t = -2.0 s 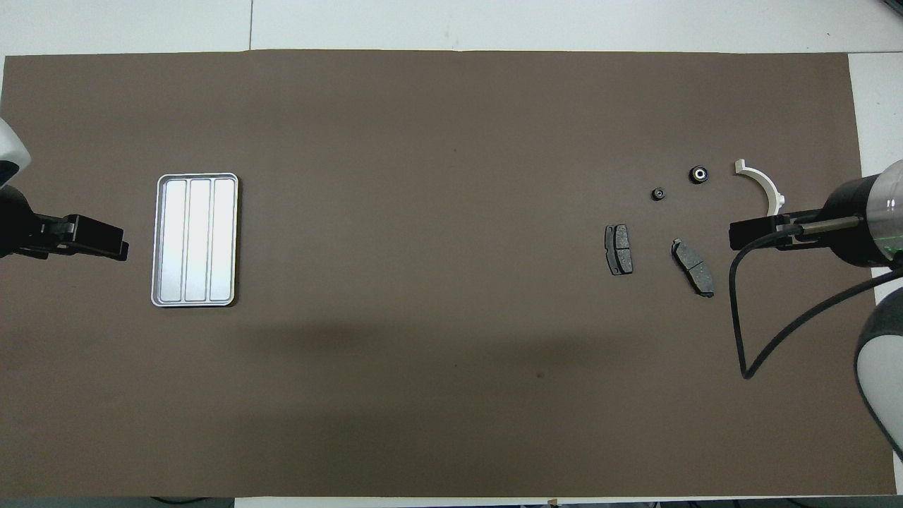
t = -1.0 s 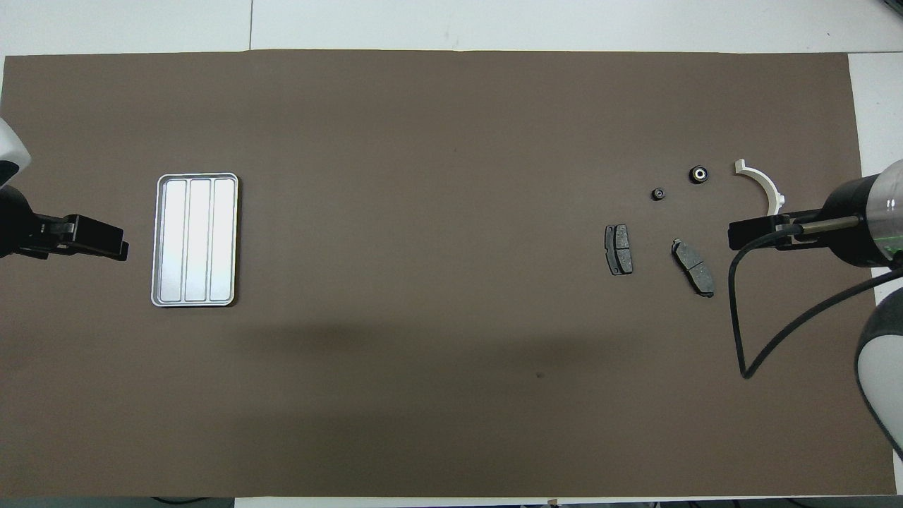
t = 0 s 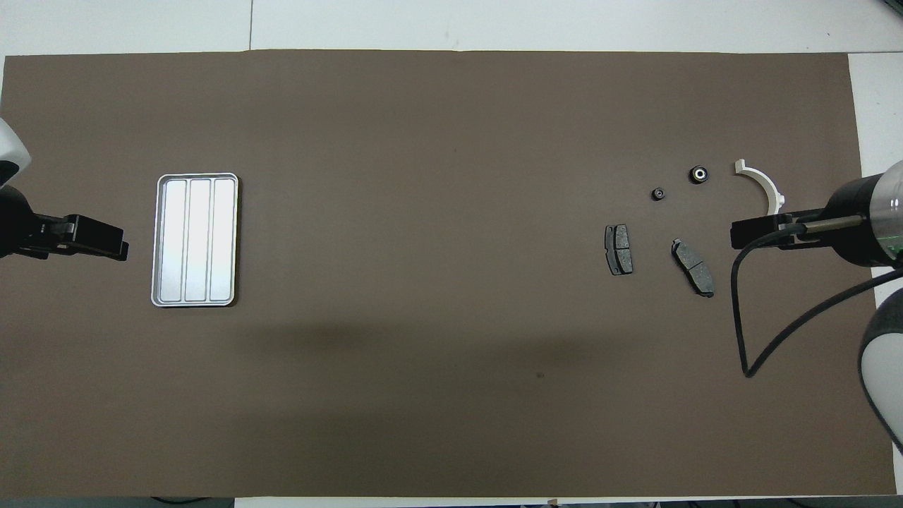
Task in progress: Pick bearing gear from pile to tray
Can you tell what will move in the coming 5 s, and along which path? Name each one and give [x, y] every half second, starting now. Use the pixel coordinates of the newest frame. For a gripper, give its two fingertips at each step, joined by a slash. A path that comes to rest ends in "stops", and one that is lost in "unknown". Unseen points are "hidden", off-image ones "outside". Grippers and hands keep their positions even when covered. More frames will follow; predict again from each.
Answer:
robot's right gripper: [816, 233]/[737, 238] [816, 233]/[738, 238] [816, 231]/[737, 236] [802, 237]/[727, 242] [790, 244]/[720, 246] [776, 225]/[710, 224] [738, 198]/[680, 194] [711, 195]/[659, 190] [692, 202]/[644, 191] [688, 205]/[641, 194] [686, 200]/[640, 186]

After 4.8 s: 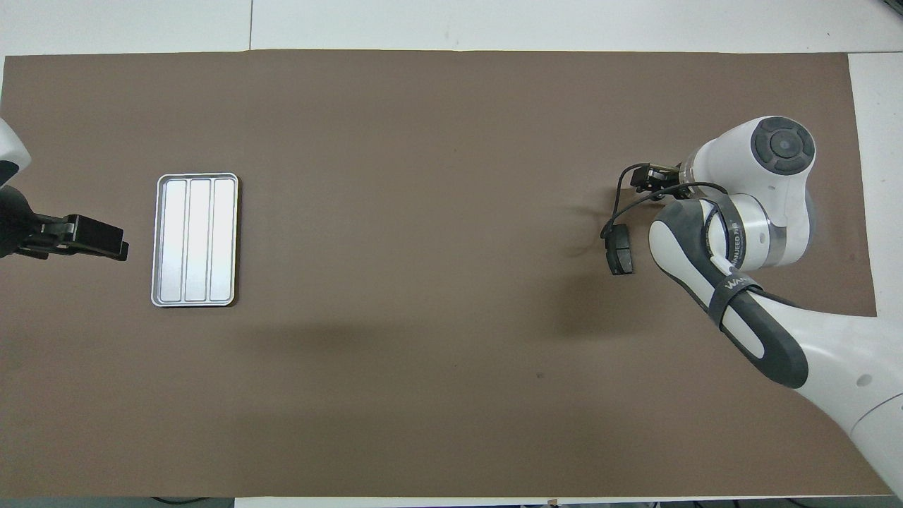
robot's right gripper: [687, 202]/[641, 189] [681, 202]/[640, 187] [679, 202]/[642, 189] [671, 198]/[647, 189] [663, 194]/[652, 191] [678, 193]/[665, 190] [699, 195]/[683, 192] [632, 218]/[616, 214] [510, 261]/[495, 255] [461, 278]/[449, 272] [443, 289]/[432, 284]

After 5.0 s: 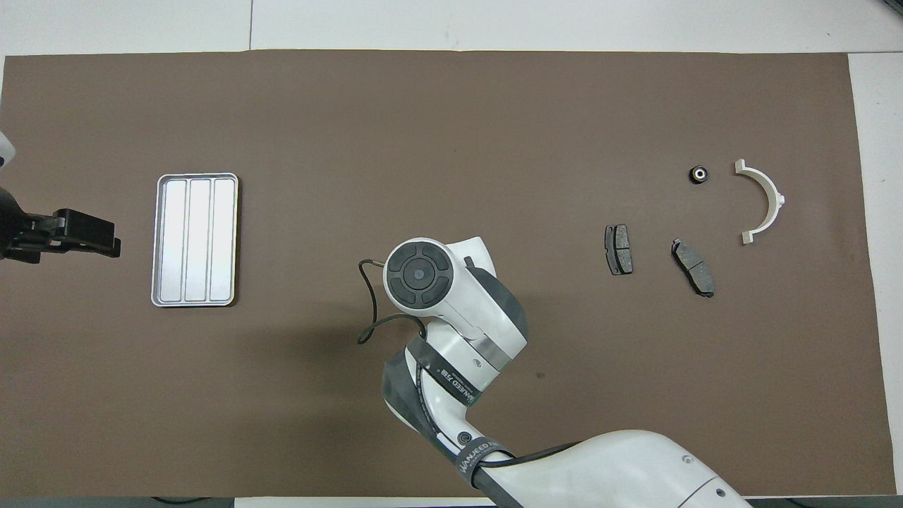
robot's left gripper: [110, 247]/[33, 254] [116, 242]/[41, 249] [117, 245]/[43, 252] [118, 247]/[45, 255] [127, 241]/[54, 250] [276, 233]/[210, 240] [407, 247]/[352, 256] [439, 248]/[388, 256] [454, 276]/[404, 282] [453, 294]/[404, 299] [449, 294]/[400, 299]
robot's right gripper: [443, 289]/[432, 284] [439, 290]/[428, 285] [439, 290]/[428, 286] [451, 289]/[418, 274] [483, 250]/[437, 226] [591, 194]/[534, 180] [702, 161]/[641, 162] [721, 163]/[664, 162] [734, 174]/[682, 166] [726, 181]/[677, 169] [721, 182]/[678, 171]

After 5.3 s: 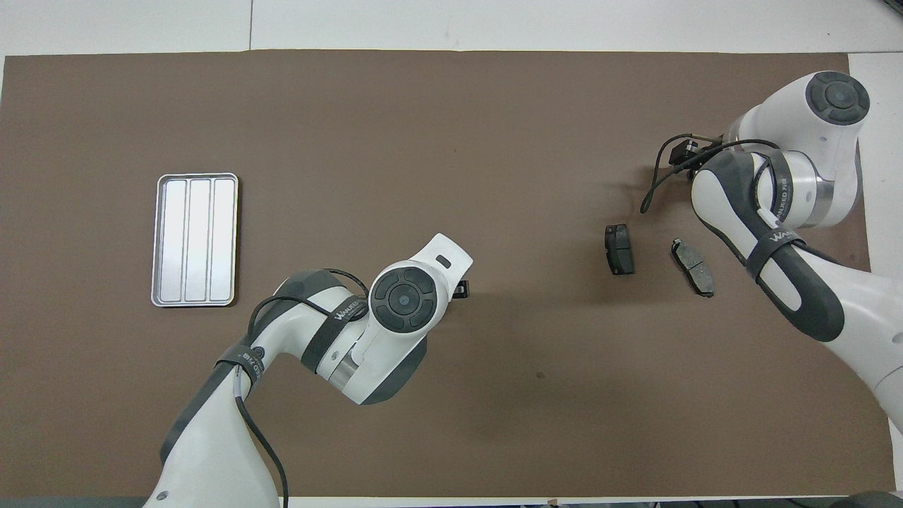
small black bearing gear: hidden hidden hidden hidden hidden hidden [156, 221] [177, 246] [192, 252] [198, 258] [199, 262]
robot's left gripper: [448, 287]/[400, 292] [448, 284]/[403, 289] [445, 285]/[406, 288] [431, 285]/[419, 286] [404, 248]/[391, 249] [194, 193]/[179, 193] [150, 232]/[136, 231] [172, 249]/[159, 248] [191, 254]/[178, 253] [196, 259]/[184, 258] [199, 262]/[187, 261]
robot's right gripper: [720, 181]/[678, 169] [718, 182]/[676, 171] [704, 178]/[682, 172] [701, 177]/[683, 172] [704, 179]/[686, 175] [723, 179]/[703, 175] [727, 176]/[704, 174] [629, 204]/[605, 200] [505, 265]/[482, 256] [463, 290]/[443, 281] [456, 295]/[437, 288]

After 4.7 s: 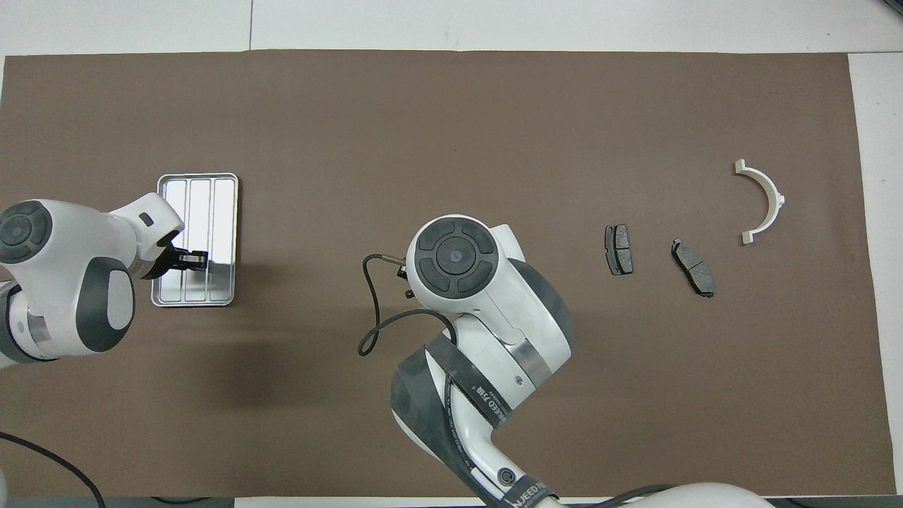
robot's left gripper: [198, 261]/[186, 260] [200, 262]/[187, 261] [205, 262]/[182, 261] [191, 232]/[137, 229] [199, 224]/[144, 222] [210, 220]/[155, 221] [245, 217]/[190, 220] [321, 223]/[266, 230] [374, 237]/[319, 245] [438, 270]/[385, 278] [465, 282]/[414, 290]
robot's right gripper: [457, 294]/[438, 286] [447, 298]/[430, 291] [447, 297]/[430, 290] [448, 294]/[431, 287] [450, 295]/[433, 288] [462, 295]/[423, 276] [485, 260]/[439, 233] [531, 236]/[478, 212] [646, 196]/[584, 185] [712, 181]/[647, 177] [729, 178]/[665, 175]

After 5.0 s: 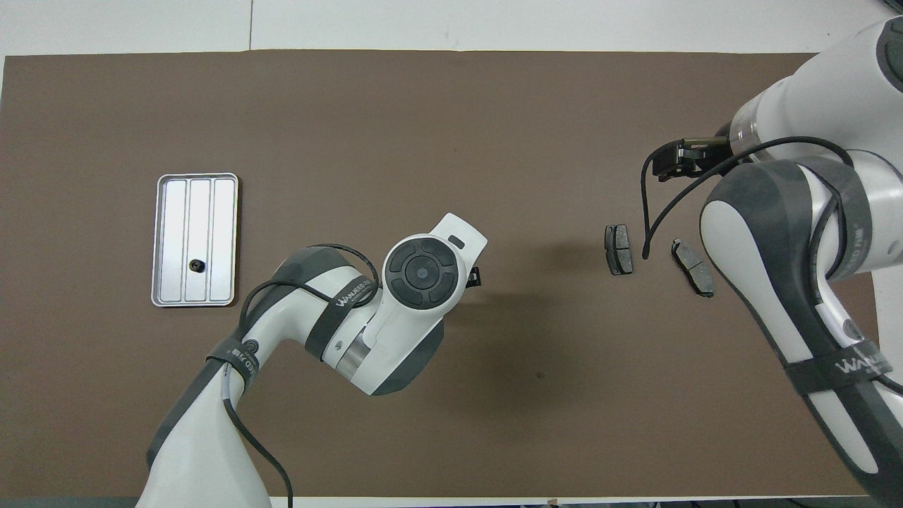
larger black bearing gear: hidden hidden hidden hidden hidden hidden hidden [172, 189] [164, 200] [189, 205] [202, 210]
robot's left gripper: [465, 282]/[414, 290] [467, 282]/[418, 289] [463, 282]/[415, 289] [461, 287]/[417, 293] [450, 287]/[432, 289] [432, 256]/[413, 259] [282, 195]/[260, 197] [134, 194]/[112, 194] [170, 204]/[151, 203] [187, 207]/[169, 207] [201, 209]/[183, 209]
robot's right gripper: [729, 178]/[665, 175] [729, 179]/[665, 176] [737, 178]/[673, 175] [747, 177]/[682, 174] [759, 180]/[691, 181] [805, 219]/[727, 219] [819, 241]/[739, 241] [811, 237]/[734, 238] [807, 234]/[732, 235] [820, 228]/[742, 229] [820, 225]/[742, 226]

